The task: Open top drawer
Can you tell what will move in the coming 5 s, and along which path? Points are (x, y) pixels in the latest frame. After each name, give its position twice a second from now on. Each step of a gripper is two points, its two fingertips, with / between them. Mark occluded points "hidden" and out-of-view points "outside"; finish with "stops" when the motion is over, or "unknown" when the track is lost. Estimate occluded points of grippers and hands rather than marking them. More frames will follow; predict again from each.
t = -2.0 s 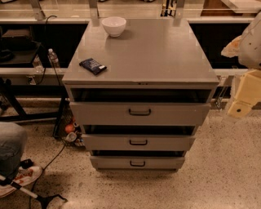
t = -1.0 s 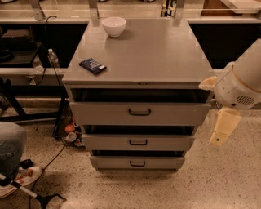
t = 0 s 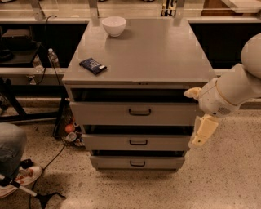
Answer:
grey top drawer: (140, 106) (140, 106) (140, 106) (140, 106) (140, 106) (140, 110) (140, 113) (140, 113) (140, 113) (141, 116) (141, 117)
robot gripper: (184, 94)/(192, 147) (176, 91)/(184, 139) (172, 92)/(179, 136) (169, 96)/(174, 135) (168, 100)/(170, 132) (171, 109)/(171, 126) (172, 116)/(172, 128) (172, 115)/(172, 129) (172, 115)/(172, 129) (172, 120)/(173, 134) (173, 122)/(173, 137)

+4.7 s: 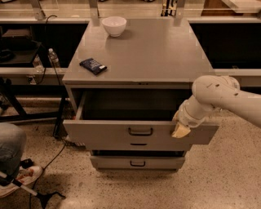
grey top drawer: (141, 117) (141, 118) (141, 119) (141, 119) (141, 119) (141, 119) (141, 119) (141, 120) (141, 121) (141, 123) (141, 125)
robot gripper: (172, 121)/(173, 136) (173, 123)/(173, 138) (173, 124)/(174, 140) (173, 124)/(174, 143) (174, 120)/(177, 148) (174, 116)/(179, 153) (176, 114)/(182, 156) (177, 115)/(184, 157) (178, 122)/(182, 154) (179, 129)/(181, 152) (181, 134)/(182, 152)

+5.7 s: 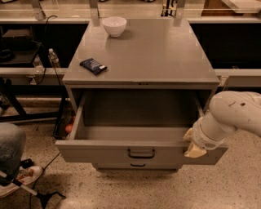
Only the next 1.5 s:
robot gripper: (184, 140)/(185, 155) (187, 145)/(189, 160) (189, 146)/(190, 162) (189, 146)/(190, 162)

